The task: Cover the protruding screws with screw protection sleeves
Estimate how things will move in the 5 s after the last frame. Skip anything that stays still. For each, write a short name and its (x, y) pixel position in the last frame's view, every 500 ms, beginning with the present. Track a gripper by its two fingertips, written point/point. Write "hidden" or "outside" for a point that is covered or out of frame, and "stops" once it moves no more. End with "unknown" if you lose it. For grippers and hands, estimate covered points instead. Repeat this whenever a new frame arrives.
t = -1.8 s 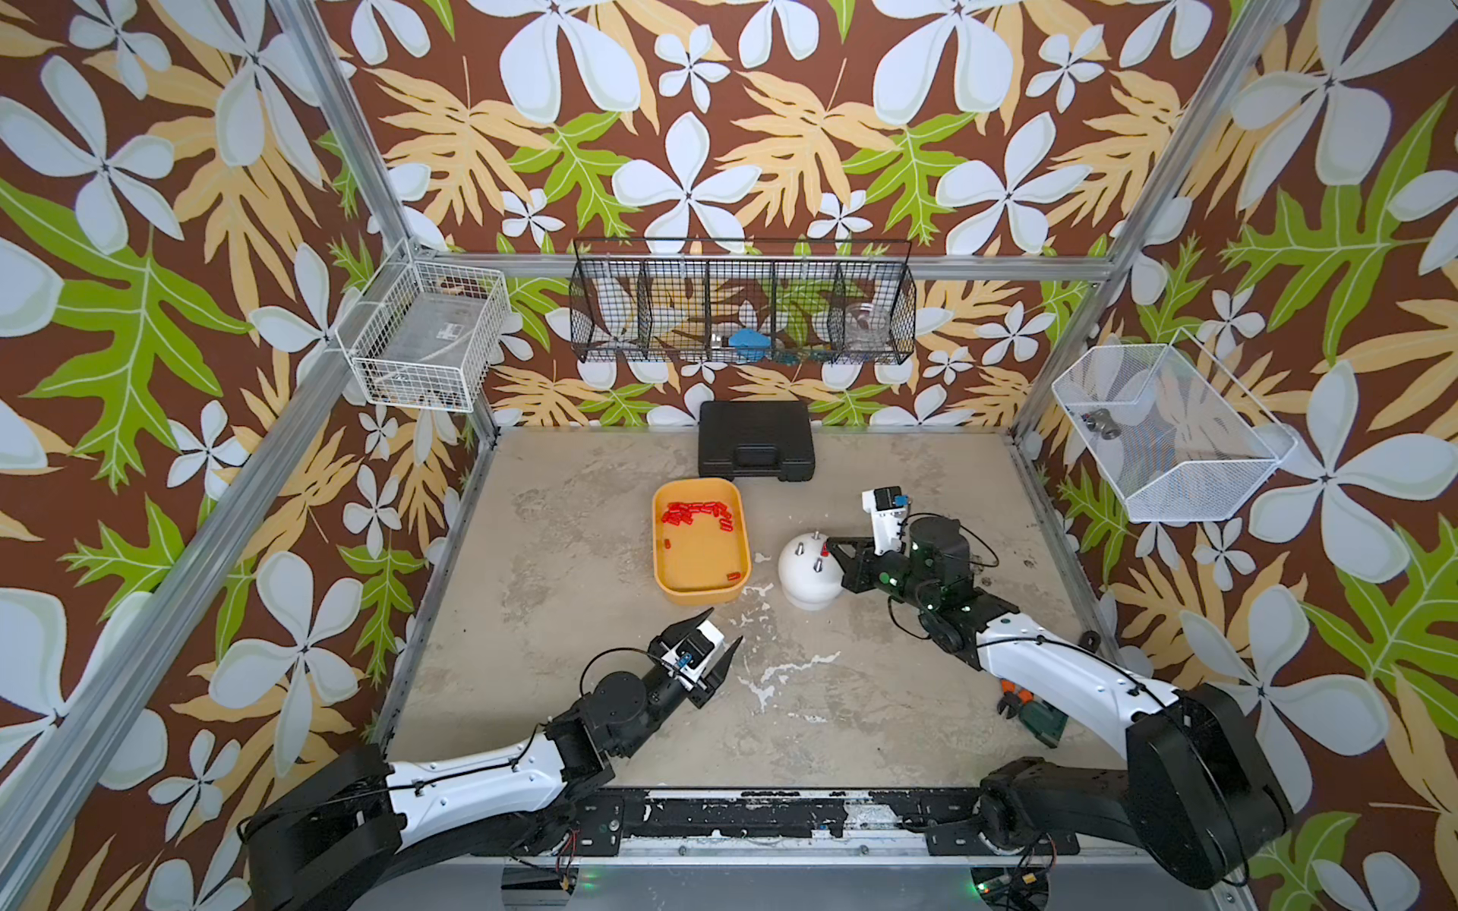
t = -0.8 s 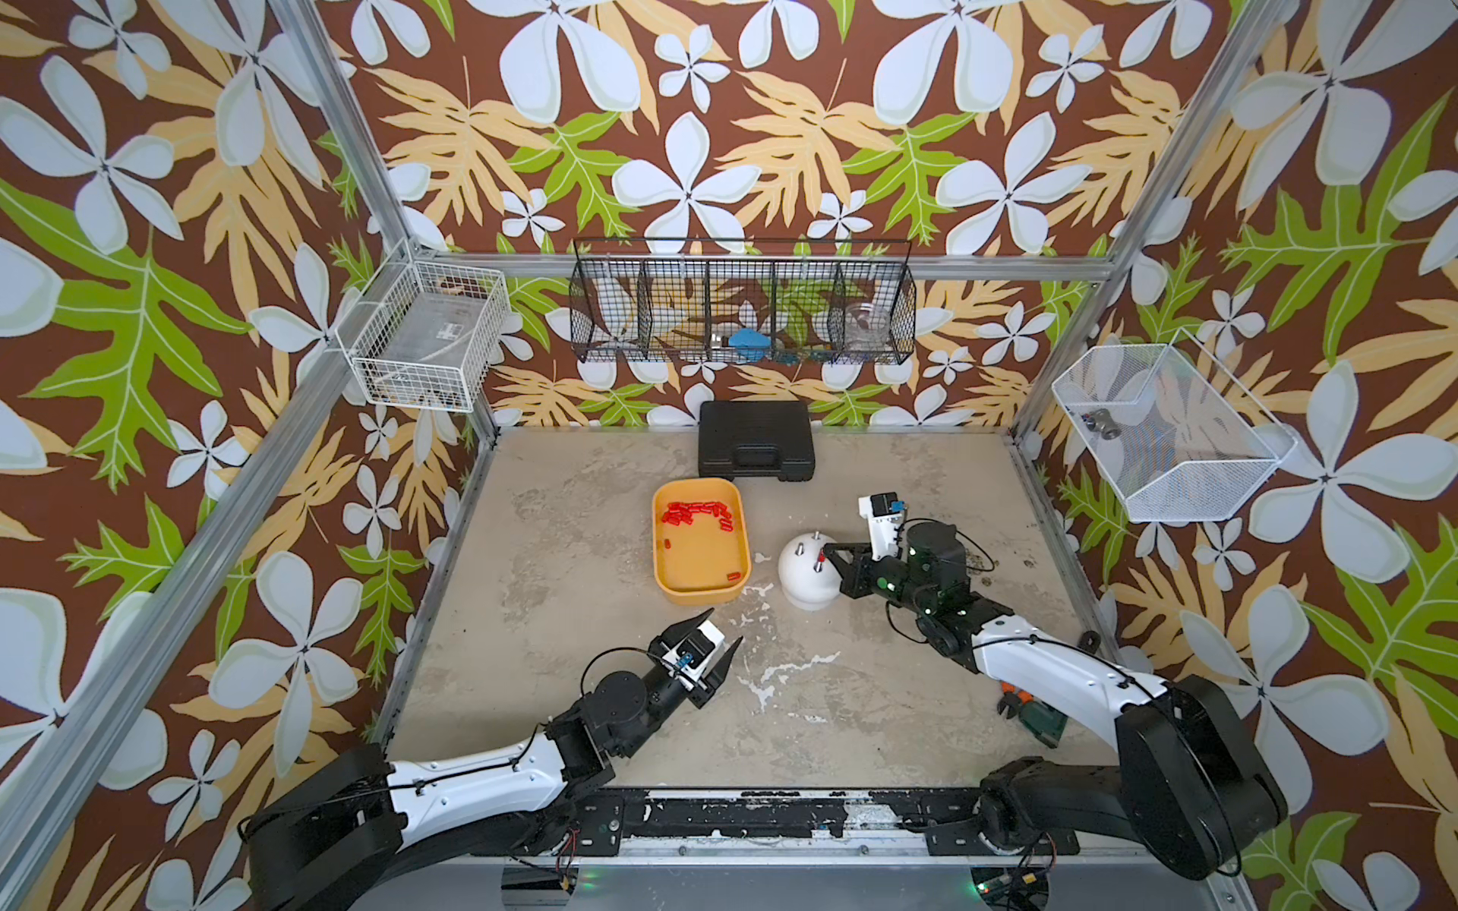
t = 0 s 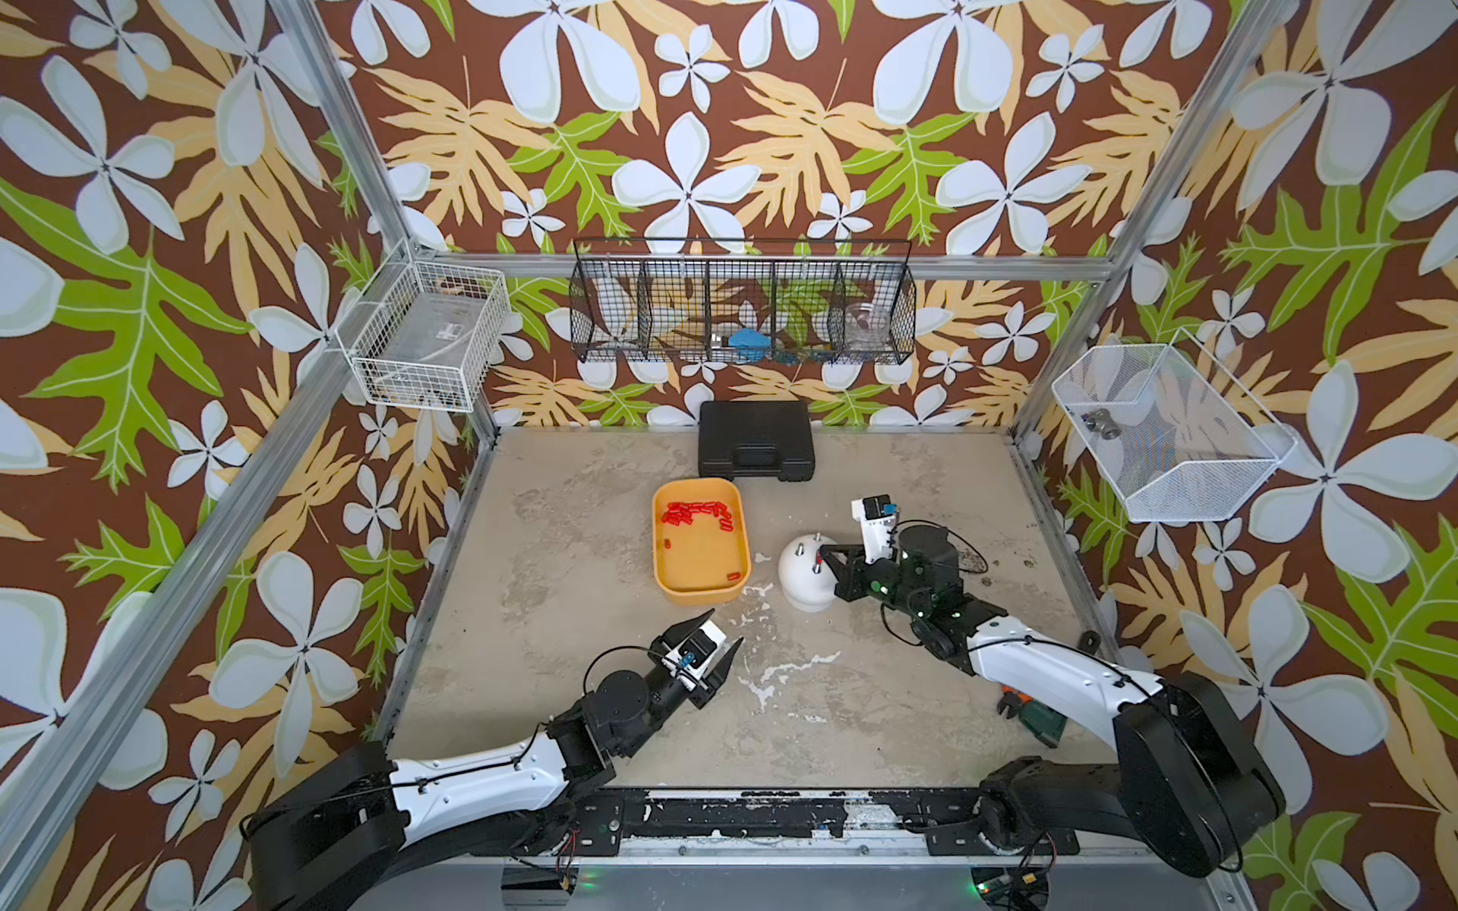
robot's right gripper: (820, 552)/(821, 552) (823, 556)/(824, 556) (820, 555)/(820, 554) (822, 555)/(822, 555) (819, 553)/(820, 553) (817, 554)/(825, 553) (835, 523)/(861, 532) (828, 555)/(849, 577) stops

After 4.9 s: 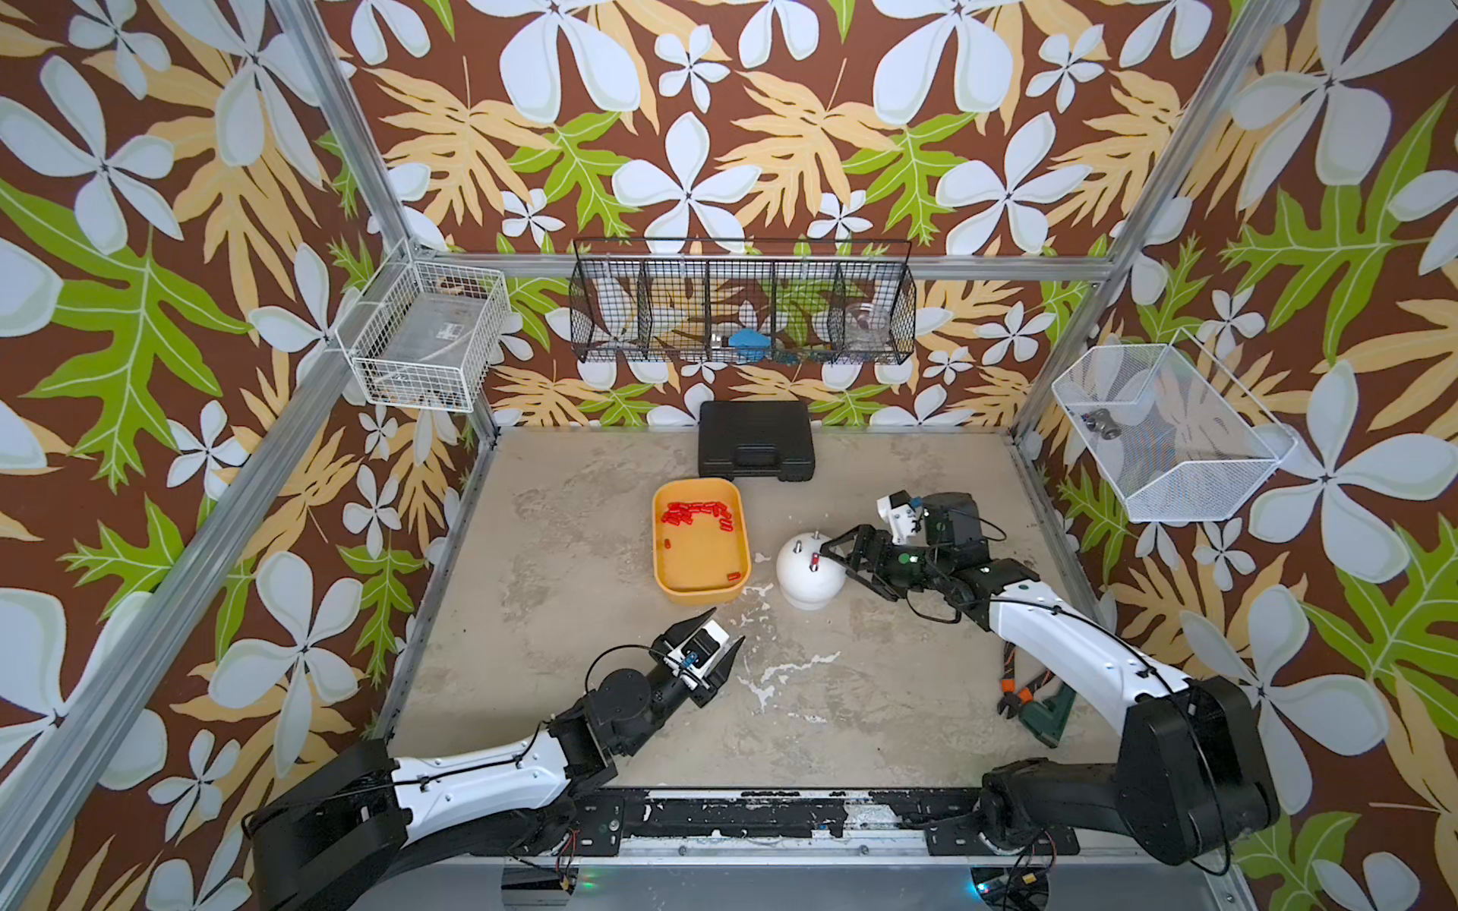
robot's left gripper: (716, 610)/(742, 637) (715, 610)/(741, 637) (714, 610)/(741, 636) (686, 559)/(723, 580) (713, 502)/(739, 502) (685, 509)/(705, 506) (687, 515)/(700, 513) stops
robot's right gripper: (821, 549)/(846, 571) (816, 557)/(841, 579) (812, 562)/(837, 583) (827, 521)/(855, 541) (847, 565)/(875, 569) (857, 577)/(886, 578) stops

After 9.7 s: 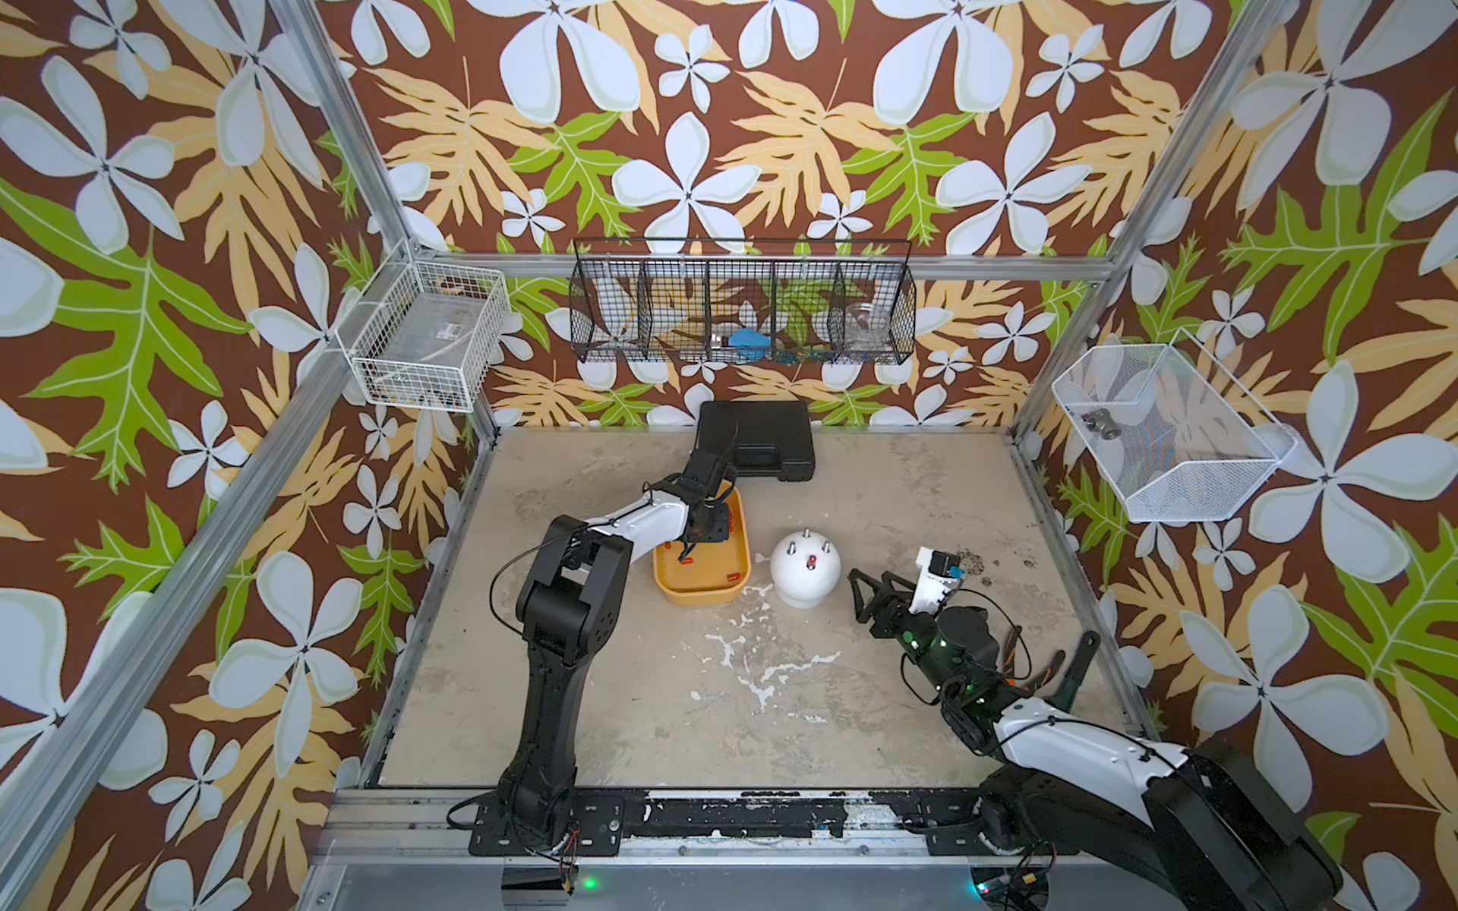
robot's left gripper: (703, 529)/(720, 529) (707, 526)/(711, 526) (704, 506)/(707, 506) (786, 578)/(789, 580) (829, 668)/(829, 671) (818, 654)/(823, 690) (751, 617)/(771, 649) (684, 612)/(713, 630) stops
robot's right gripper: (853, 572)/(884, 575) (854, 571)/(884, 573) (854, 571)/(884, 574) (890, 546)/(923, 553) (908, 604)/(947, 615) (901, 608)/(941, 618) (849, 617)/(878, 613) (805, 655)/(827, 647) (785, 673)/(807, 663) (788, 667)/(790, 667) (794, 655)/(794, 655)

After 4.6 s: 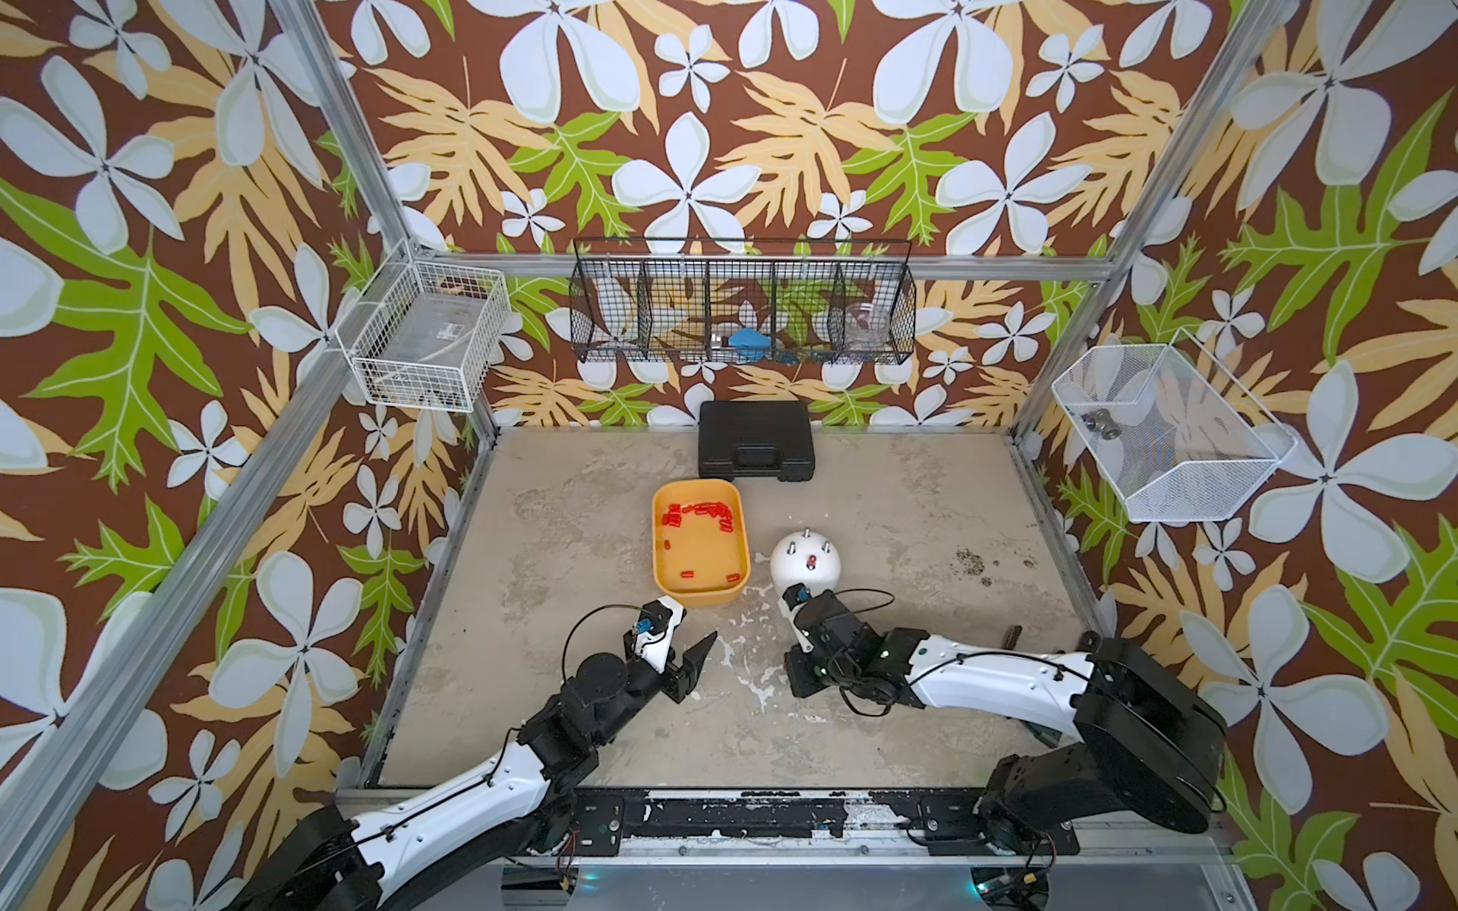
robot's left gripper: (686, 613)/(715, 634) (696, 615)/(720, 636) (714, 612)/(737, 637) stops
robot's right gripper: (787, 663)/(788, 662) (791, 652)/(792, 652) (817, 640)/(826, 639) (819, 661)/(838, 660) (838, 673)/(844, 671) (824, 686)/(845, 675) (818, 674)/(838, 665) (813, 659)/(832, 651) (804, 658)/(824, 647) (805, 668)/(830, 654) (796, 659)/(819, 644)

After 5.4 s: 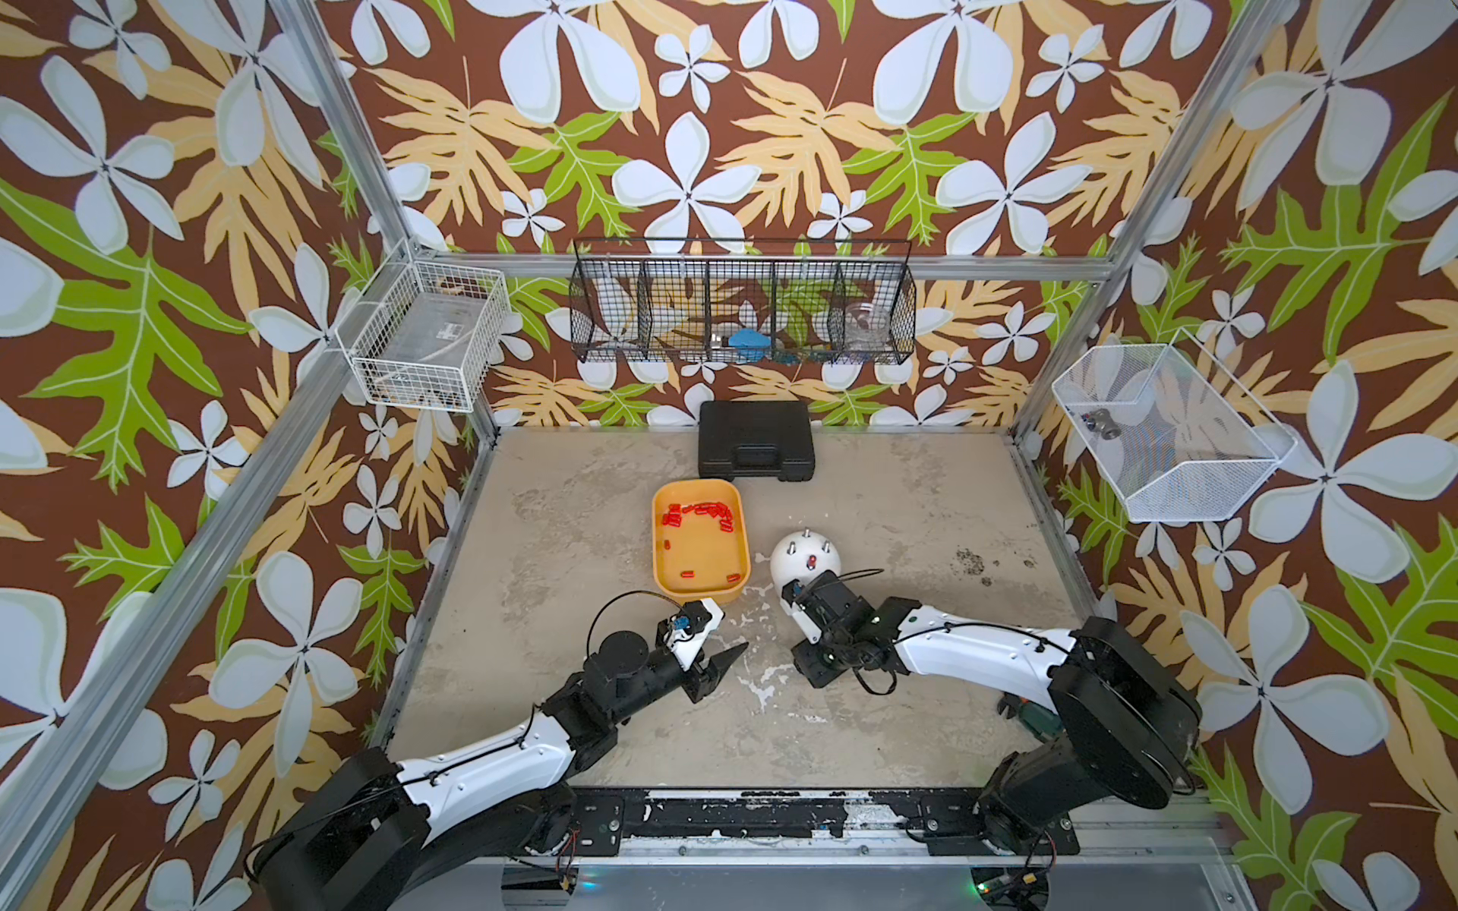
red screw sleeve: hidden hidden hidden hidden (820, 557) (843, 528) (842, 524) (839, 520) (825, 528) stops
robot's right gripper: (798, 666)/(819, 652) (809, 678)/(817, 672) (810, 679)/(813, 677) (795, 638)/(796, 638) (820, 532)/(821, 532) (839, 513)/(839, 514) (842, 516)/(843, 516) (842, 509)/(843, 509) (827, 520)/(827, 520) stops

